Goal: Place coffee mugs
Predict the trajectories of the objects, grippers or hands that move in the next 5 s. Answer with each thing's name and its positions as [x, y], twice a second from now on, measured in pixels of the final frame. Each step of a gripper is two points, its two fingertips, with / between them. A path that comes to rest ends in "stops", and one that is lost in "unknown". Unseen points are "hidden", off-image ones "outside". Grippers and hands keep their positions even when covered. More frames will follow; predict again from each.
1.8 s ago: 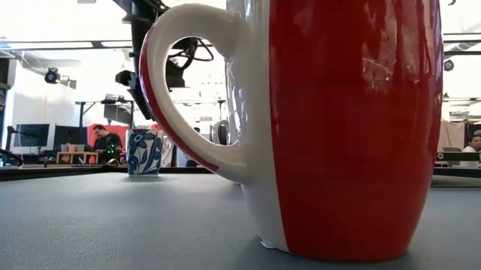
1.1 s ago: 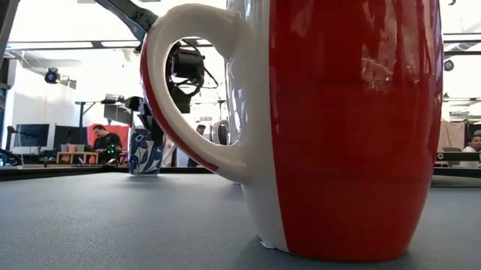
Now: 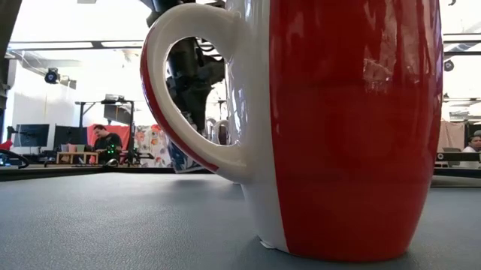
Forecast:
blue floral mug: [186, 146] [195, 150] stops
red and white lattice mug: hidden hidden hidden hidden hidden hidden [4, 84] [102, 116] [172, 134] [180, 142] [178, 147]
robot's left gripper: [199, 127]/[199, 127] [209, 129]/[212, 128] [183, 90]/[186, 88] [4, 30]/[5, 24] outside outside outside [115, 120]/[116, 120] [169, 130]/[169, 130] [171, 136]/[173, 136] [172, 128]/[177, 127]
robot's right gripper: [337, 57]/[338, 61] [339, 59]/[339, 62] [341, 62]/[342, 66] [346, 71]/[346, 75] [346, 71]/[346, 75] [346, 71]/[346, 75] [345, 71]/[345, 74] [345, 71]/[345, 74] [344, 71]/[345, 74] [343, 70]/[345, 74] [336, 67]/[338, 72]

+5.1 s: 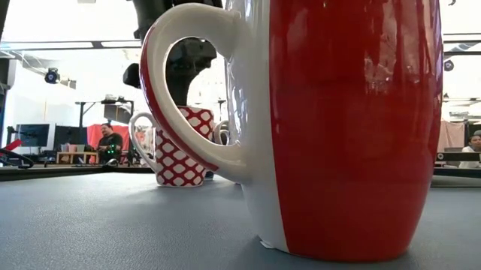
robot's left gripper: [173, 122]/[179, 121] [165, 94]/[171, 92] [153, 49]/[157, 45] [139, 39]/[141, 36] [131, 30]/[132, 27] [140, 24]/[142, 21] [144, 23]/[146, 20] stops
robot's right gripper: [332, 68]/[335, 72] [310, 98]/[314, 102] [274, 118]/[282, 123] [266, 143]/[273, 146] [275, 134]/[276, 135] [339, 113]/[340, 113] [371, 103]/[372, 103] [399, 124]/[400, 124] [405, 119]/[406, 119] [412, 125]/[413, 124] [405, 126]/[406, 126]

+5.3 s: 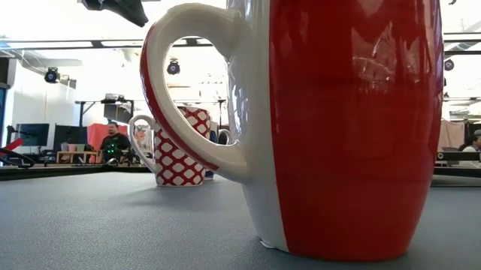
robot's right gripper: [404, 126]/[405, 126] [415, 125]/[416, 125] [414, 118]/[421, 117] [388, 98]/[394, 99] [379, 115]/[385, 115] [381, 116]/[383, 117] [389, 117]/[389, 117] [384, 117]/[384, 117] [386, 117]/[386, 117] [381, 109]/[381, 109] [389, 113]/[390, 113]

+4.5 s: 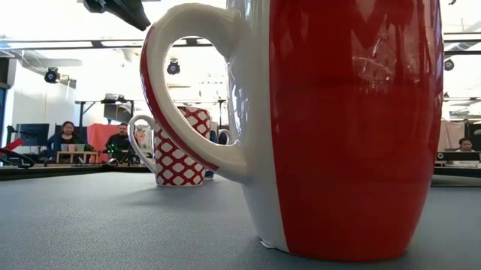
robot's left gripper: [145, 28]/[148, 25] [143, 29]/[146, 26] [143, 29]/[146, 26] [143, 29]/[146, 26] [143, 29]/[146, 26] [143, 29]/[146, 26] [156, 45]/[158, 43] [167, 75]/[167, 74] [188, 111]/[184, 111] [195, 116]/[192, 115] [195, 133]/[193, 132]
robot's right gripper: [381, 109]/[381, 109] [389, 113]/[390, 113] [392, 118]/[393, 118] [389, 117]/[389, 117] [387, 117]/[389, 117] [371, 103]/[376, 103] [341, 90]/[346, 91] [331, 83]/[336, 85] [326, 76]/[332, 79] stops

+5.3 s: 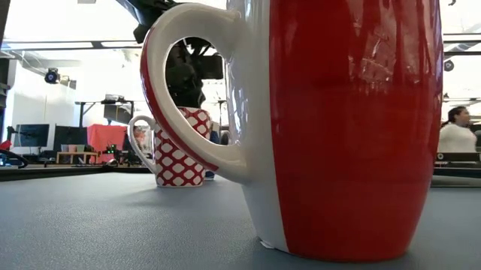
blue floral mug: [196, 150] [207, 146] [212, 147] [221, 149] [230, 150] stops
robot's left gripper: [202, 131]/[202, 131] [219, 123]/[219, 123] [222, 121]/[222, 121] [230, 126]/[230, 126] [234, 123]/[235, 122] [236, 95]/[237, 91] [185, 86]/[186, 83] [160, 59]/[161, 56] [146, 58]/[147, 54] stops
robot's right gripper: [326, 76]/[332, 78] [321, 74]/[326, 76] [311, 80]/[316, 82] [308, 94]/[313, 96] [307, 93]/[312, 95] [306, 94]/[311, 96] [282, 104]/[287, 106] [262, 130]/[267, 132] [255, 133]/[260, 135] [258, 139]/[263, 141] [260, 149]/[262, 149]

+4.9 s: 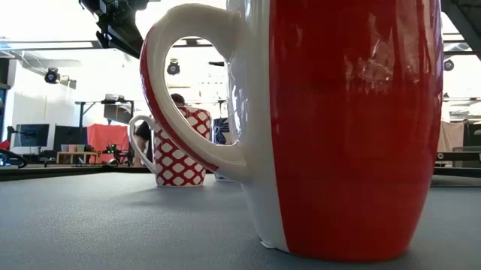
robot's left gripper: [146, 59]/[147, 56] [145, 62]/[147, 58] [144, 70]/[145, 67] [149, 66]/[151, 62] [156, 61]/[158, 57] stops
robot's right gripper: [259, 147]/[263, 149] [271, 147]/[271, 147] [289, 134]/[289, 134] [311, 114]/[311, 114] [340, 113]/[340, 113] [357, 120]/[357, 120] [366, 122]/[366, 121] [370, 122]/[370, 122] [362, 122]/[362, 122] [361, 122]/[362, 122] [364, 126]/[365, 126]

